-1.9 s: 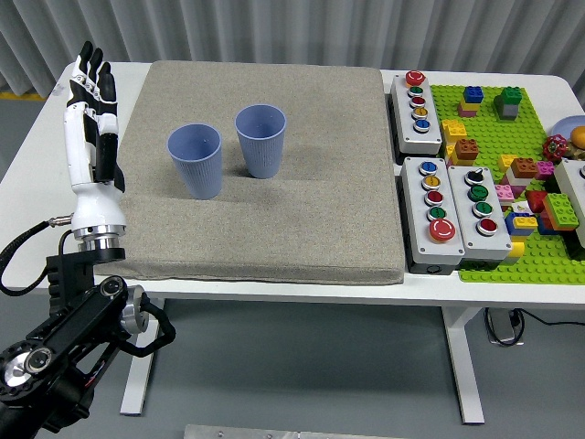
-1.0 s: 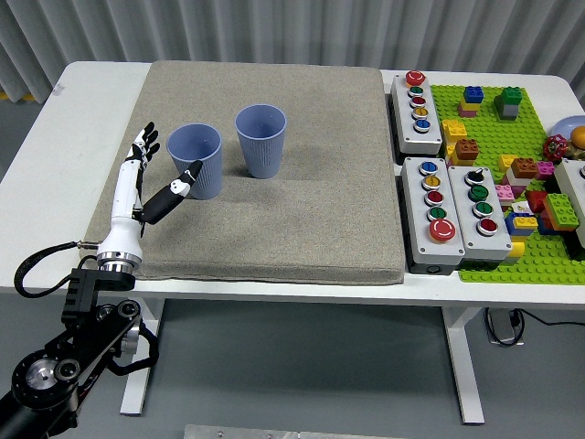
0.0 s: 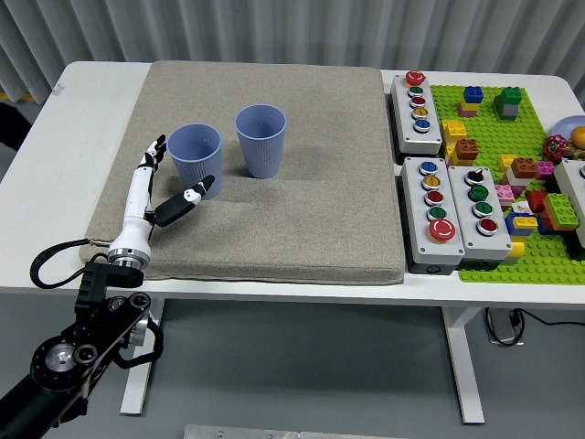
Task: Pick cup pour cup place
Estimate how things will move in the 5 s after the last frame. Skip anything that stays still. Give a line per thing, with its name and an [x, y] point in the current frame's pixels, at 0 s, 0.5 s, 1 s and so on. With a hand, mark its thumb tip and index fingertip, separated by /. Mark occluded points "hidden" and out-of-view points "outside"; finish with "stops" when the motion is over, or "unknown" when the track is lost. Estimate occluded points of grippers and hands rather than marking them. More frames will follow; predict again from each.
blue ribbed plastic cup: [197, 159] [197, 159] [197, 159] [199, 159] [198, 160] [197, 162] [200, 150] [201, 107] [205, 85] [216, 80] [220, 81]
white and black robot hand: [212, 177]/[164, 136] [221, 178]/[172, 134] [226, 168]/[178, 125] [229, 165]/[183, 124] [226, 165]/[186, 134] [225, 166]/[189, 136] [229, 154]/[191, 123] [229, 118]/[194, 79] [231, 105]/[201, 56] [241, 108]/[219, 51] [238, 112]/[226, 51]

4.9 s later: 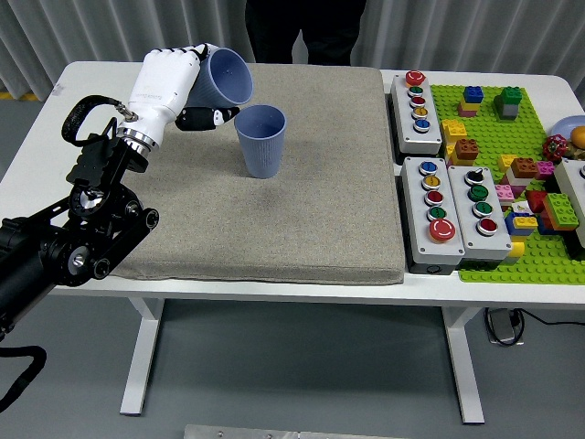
blue ribbed plastic cup: [218, 80] [226, 85] [228, 80] [229, 79] [229, 78] [234, 80] [231, 86] [233, 86] [240, 82] stops
white and black robot hand: [238, 111]/[224, 50] [241, 116]/[232, 55] [241, 111]/[235, 49] [240, 110]/[239, 48] [239, 107]/[241, 45] [241, 110]/[247, 48] [238, 114]/[246, 54] [239, 114]/[248, 54] [244, 110]/[254, 50] stops

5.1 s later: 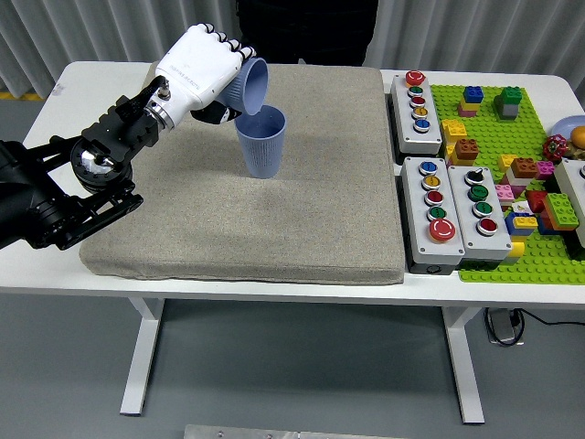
blue ribbed plastic cup: [241, 84] [252, 81] [242, 86] [243, 92] [244, 95] [244, 96] [243, 92] [216, 56] [215, 91] [219, 137] [218, 160]
white and black robot hand: [245, 112]/[256, 52] [256, 110]/[268, 48] [247, 113]/[258, 54] [246, 118]/[259, 61] [246, 120]/[260, 64] [246, 121]/[260, 65] [245, 118]/[260, 61] [235, 86]/[224, 22] [241, 108]/[212, 58] [247, 143]/[212, 107] [246, 164]/[212, 131]

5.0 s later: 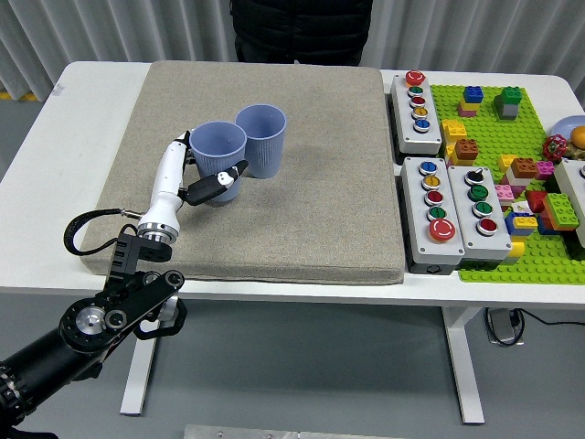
blue ribbed plastic cup: [218, 160] [215, 163] [218, 167] [219, 174] [220, 178] stops
white and black robot hand: [246, 164]/[212, 131] [243, 164]/[207, 134] [246, 170]/[208, 139] [247, 177]/[210, 146] [248, 183]/[211, 150] [248, 180]/[208, 140] [249, 177]/[203, 131] [250, 177]/[202, 126] [233, 155]/[180, 106] [140, 99]/[122, 84] [94, 76]/[94, 61]

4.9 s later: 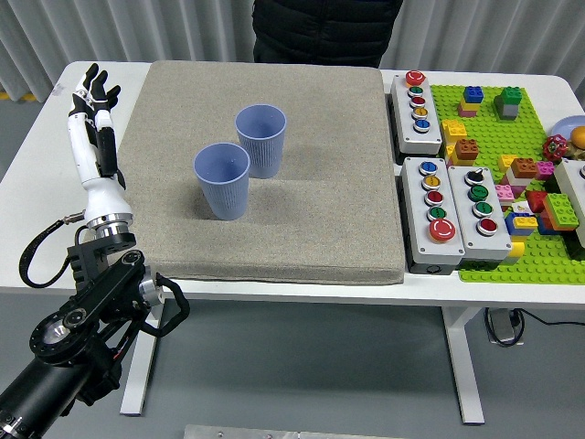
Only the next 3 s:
white and black robot hand: [97, 80]/[96, 65] [84, 60]/[86, 44] [75, 58]/[75, 40] [80, 62]/[62, 42] [83, 62]/[66, 43] [79, 61]/[64, 41] [75, 59]/[61, 39]

